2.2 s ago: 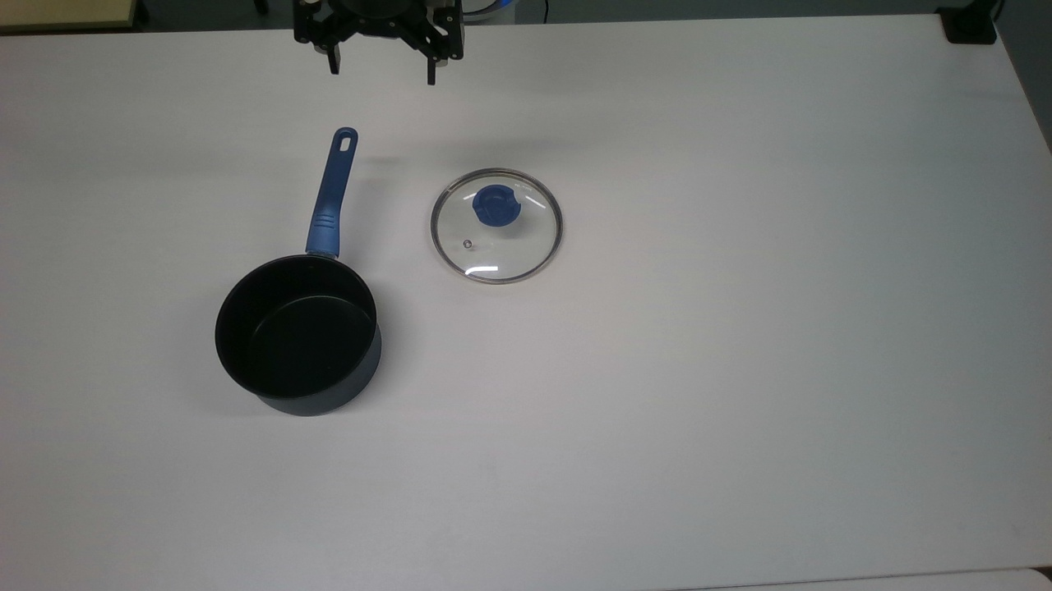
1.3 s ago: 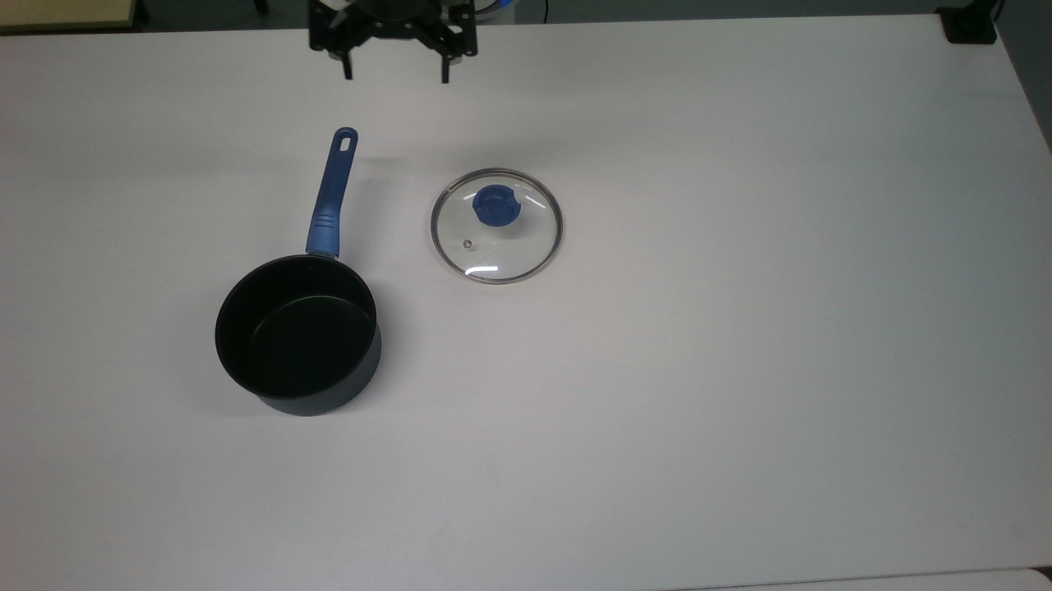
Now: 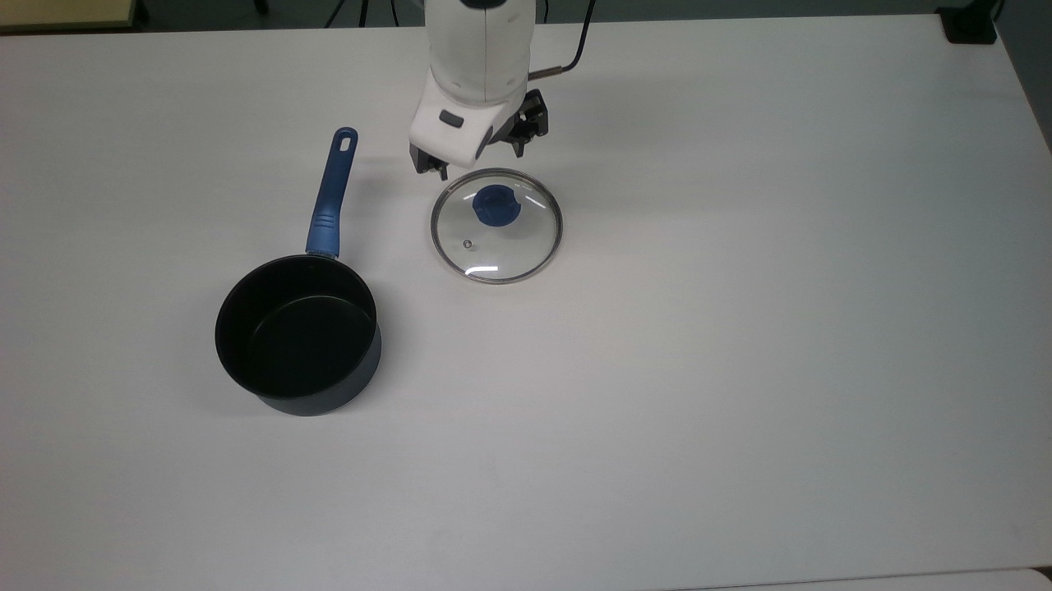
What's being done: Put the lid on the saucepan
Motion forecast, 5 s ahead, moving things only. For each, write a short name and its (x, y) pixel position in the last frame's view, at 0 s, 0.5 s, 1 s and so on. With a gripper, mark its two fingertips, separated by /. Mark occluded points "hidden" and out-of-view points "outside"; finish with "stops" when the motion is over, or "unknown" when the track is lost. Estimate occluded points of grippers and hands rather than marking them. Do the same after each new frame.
glass lid with blue knob: (496, 223) (496, 223) (496, 223) (496, 223) (496, 223) (496, 223) (495, 223) (497, 217) (495, 192) (425, 198) (345, 242)
gripper: (446, 174)/(515, 153) (463, 192)/(527, 169) (468, 208)/(526, 186) (469, 214)/(525, 193) (473, 221)/(523, 202) (477, 220)/(518, 205) (478, 220)/(518, 205) (479, 215)/(520, 199) (476, 176)/(521, 160) (398, 180)/(449, 168) (308, 219)/(363, 212)

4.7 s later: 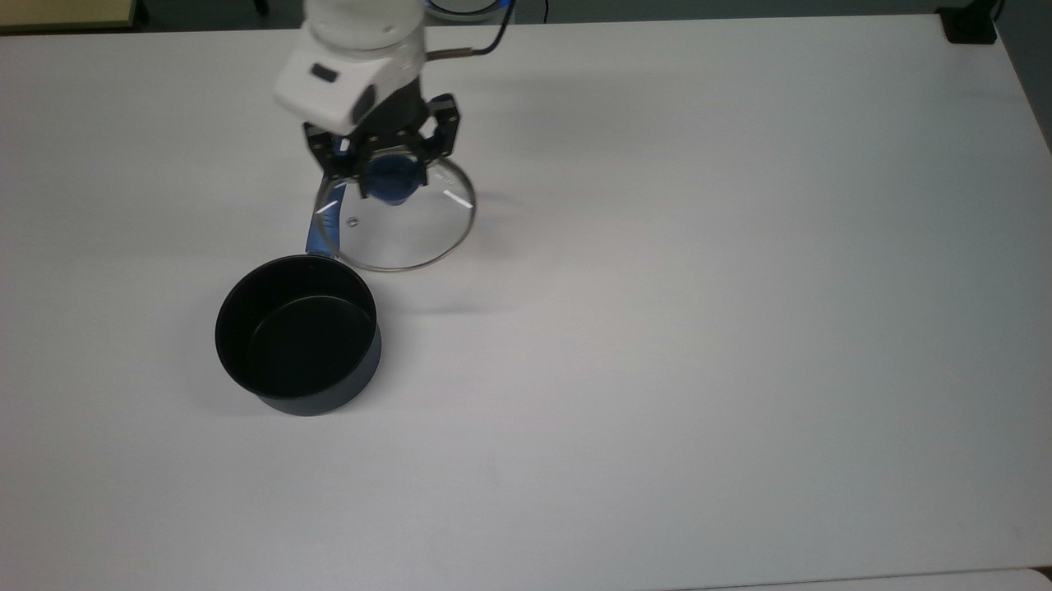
glass lid with blue knob: (394, 207) (325, 257) (317, 289) (312, 314) (314, 318) (305, 322) (296, 329) (292, 332) (291, 332) (293, 326) (297, 321)
gripper: (364, 191)/(417, 180) (295, 237)/(349, 230) (279, 283)/(333, 277) (280, 301)/(334, 295) (281, 304)/(335, 298) (270, 310)/(324, 304) (265, 318)/(318, 313) (257, 320)/(311, 315) (258, 319)/(312, 314) (259, 317)/(313, 310) (264, 310)/(317, 302)

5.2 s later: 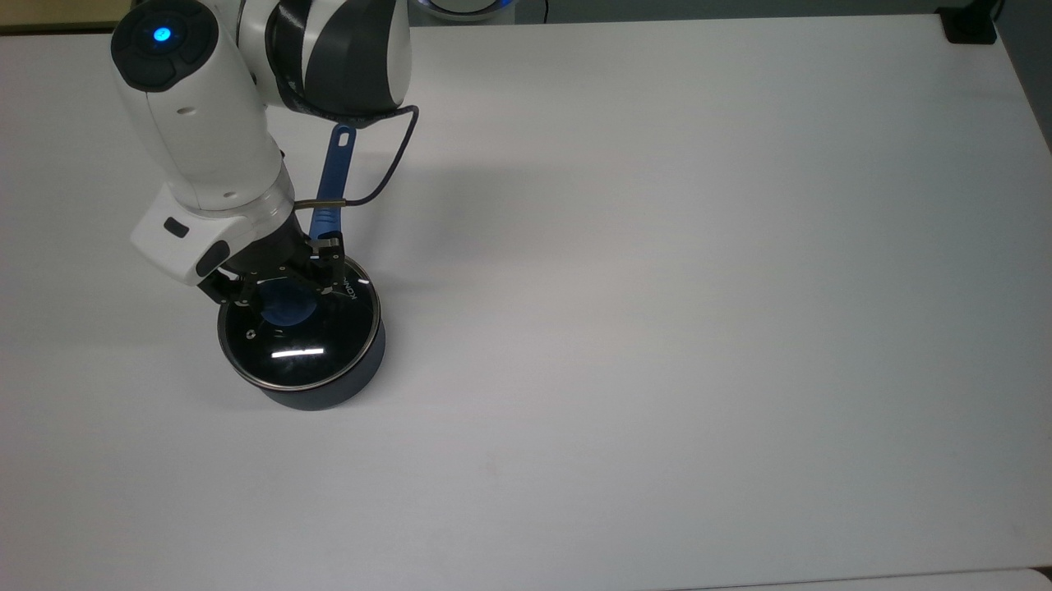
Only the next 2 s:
gripper: (264, 309)/(319, 301) (265, 317)/(324, 313) (249, 311)/(332, 306) (262, 197)/(351, 193) (321, 101)/(411, 103)

